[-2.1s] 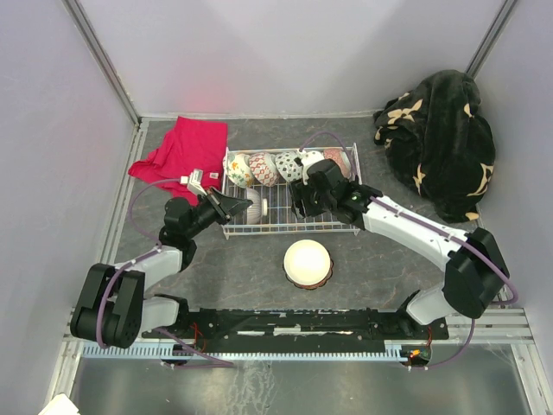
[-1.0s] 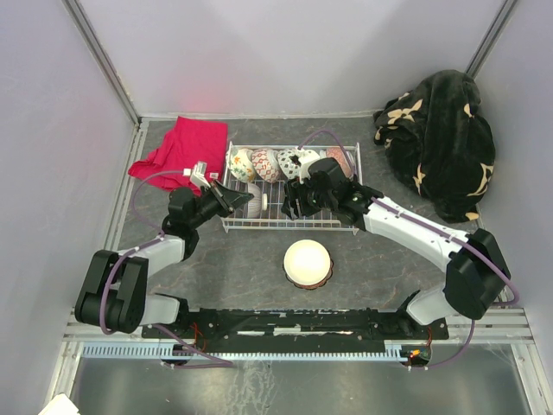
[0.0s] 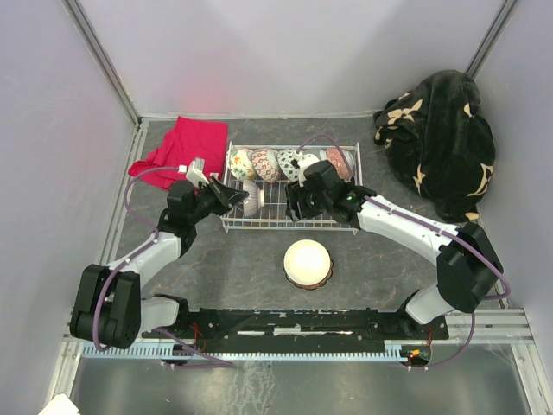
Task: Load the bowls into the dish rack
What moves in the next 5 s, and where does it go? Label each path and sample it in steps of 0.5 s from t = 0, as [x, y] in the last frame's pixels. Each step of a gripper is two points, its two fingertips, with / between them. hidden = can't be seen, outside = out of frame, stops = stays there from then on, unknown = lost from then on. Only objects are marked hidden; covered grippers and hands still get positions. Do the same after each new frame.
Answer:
white wire dish rack: [292, 187] [292, 187] [290, 188] [286, 189] [282, 190] stops
grey striped bowl: [251, 198] [250, 198] [245, 199] [238, 199] [231, 200] stops
robot's left gripper: [245, 196]/[246, 196] [242, 198]/[242, 198] [235, 197]/[235, 197] [225, 196]/[226, 195] [214, 208]/[216, 206] [201, 217]/[204, 215] [198, 215]/[202, 212] [189, 209]/[194, 205] [191, 207]/[196, 203] [193, 205]/[198, 202] [194, 204]/[198, 201]
robot's right gripper: [287, 212]/[304, 205] [289, 212]/[306, 205] [290, 212]/[307, 206] [290, 211]/[307, 204] [290, 211]/[307, 204] [290, 212]/[307, 205] [277, 219]/[292, 212] [262, 212]/[276, 205] [251, 214]/[263, 211] [244, 202]/[255, 199] [236, 202]/[248, 198]

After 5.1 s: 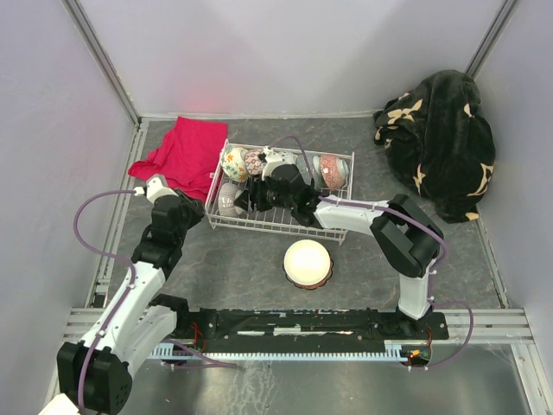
white wire dish rack: [281, 191] [281, 191] [281, 191] [281, 191] [281, 191] [282, 191] [290, 186] stops
robot's left gripper: [195, 204]/[199, 201] [197, 203]/[201, 201] [197, 202]/[200, 200] [194, 201]/[198, 199] [201, 202]/[205, 200] [215, 200]/[220, 198] [222, 201]/[227, 199] [229, 203]/[235, 201] [270, 217]/[280, 219] [298, 264]/[319, 282] [309, 270]/[329, 290]
robot's right gripper: [235, 202]/[247, 199] [230, 200]/[242, 197] [225, 198]/[239, 195] [243, 196]/[262, 189] [317, 199]/[340, 194] [348, 205]/[368, 203] [358, 194]/[358, 194] [350, 184]/[366, 185] [361, 187]/[384, 189] [352, 195]/[374, 197] [354, 193]/[377, 195]

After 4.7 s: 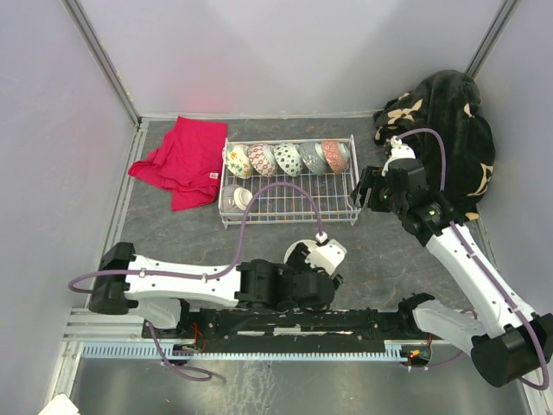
plain white bowl: [307, 262] [307, 262] [307, 262] [307, 263] [307, 263] [308, 264] [308, 264] [308, 263] [308, 246] [305, 228] [291, 207]
robot's left gripper: [304, 268]/[326, 288] [310, 267]/[327, 283] [313, 272]/[324, 284] [320, 279]/[320, 279] [320, 275]/[320, 276] [319, 275]/[322, 278] [319, 276]/[323, 279] [319, 273]/[319, 273] [315, 257]/[315, 257] [312, 221]/[312, 221] [298, 187]/[298, 187]
robot's right gripper: [353, 193]/[375, 196] [354, 193]/[377, 195] [354, 192]/[377, 195] [354, 193]/[377, 195] [354, 192]/[377, 195] [354, 193]/[377, 196] [353, 194]/[376, 196] [353, 194]/[376, 196] [353, 194]/[376, 197] [353, 194]/[376, 196] [341, 185]/[361, 187]

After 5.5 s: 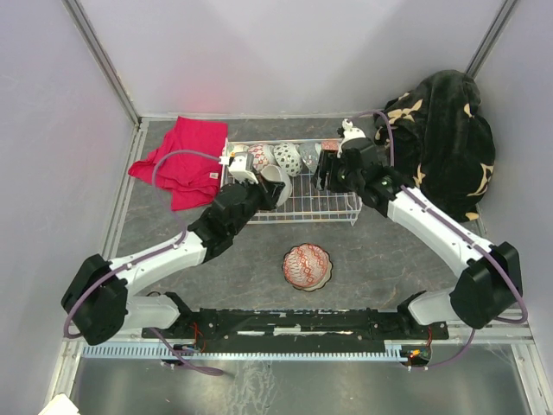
plain white bowl: [276, 185] [280, 190] stops
robot's right gripper: [313, 179]/[332, 180] [306, 182]/[324, 182] [307, 184]/[322, 185] [305, 184]/[324, 186] [304, 182]/[324, 188] [302, 180]/[316, 184] [309, 192]/[313, 194] [301, 191]/[308, 195] stops

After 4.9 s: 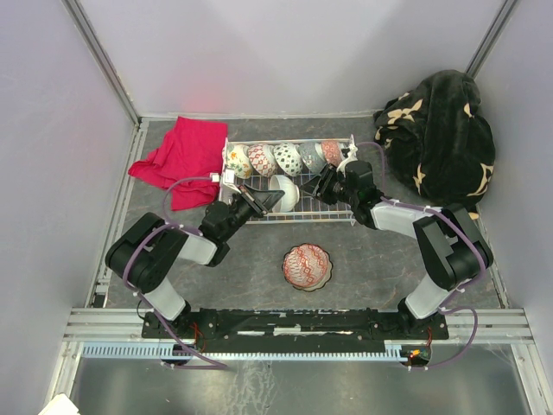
plain white bowl: [283, 194] [279, 194] [275, 194] [272, 194] [268, 194] [276, 194] [285, 194] [284, 194] [283, 194] [278, 194] [274, 194]
robot's left gripper: [283, 192]/[283, 192] [280, 192]/[280, 192] [276, 194]/[276, 194] [271, 195]/[271, 195] [273, 195]/[273, 195] [284, 196]/[284, 196] [291, 196]/[291, 196] [290, 197]/[290, 197] [283, 198]/[283, 198] [276, 200]/[276, 200] [272, 202]/[272, 202]

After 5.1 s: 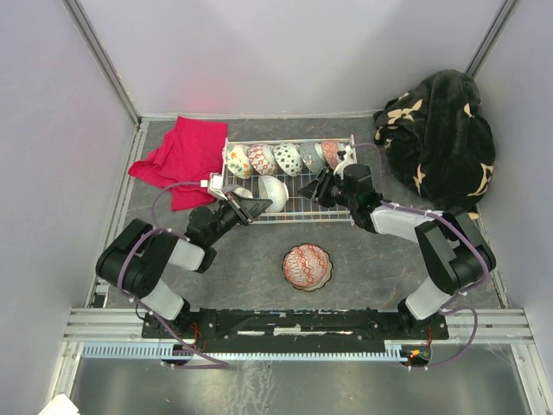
plain white bowl: [273, 194] [268, 194] [266, 195] [278, 197] [285, 198] [292, 191] [293, 187] hidden hidden hidden [285, 190]
robot's left gripper: [272, 202]/[272, 202] [265, 204]/[265, 204] [272, 200]/[272, 200] [288, 200]/[288, 200] [300, 202]/[300, 202] [288, 209]/[288, 209] [292, 210]/[295, 210] [307, 188]/[317, 192] [306, 192]/[315, 196] [309, 195]/[309, 195] [301, 186]/[301, 186]
robot's right gripper: [297, 193]/[303, 195] [290, 195]/[298, 195] [292, 196]/[300, 196] [297, 191]/[305, 192] [305, 185]/[313, 185] [304, 186]/[313, 186] [309, 187]/[320, 188] [335, 173]/[348, 176] [339, 174]/[352, 178] stops

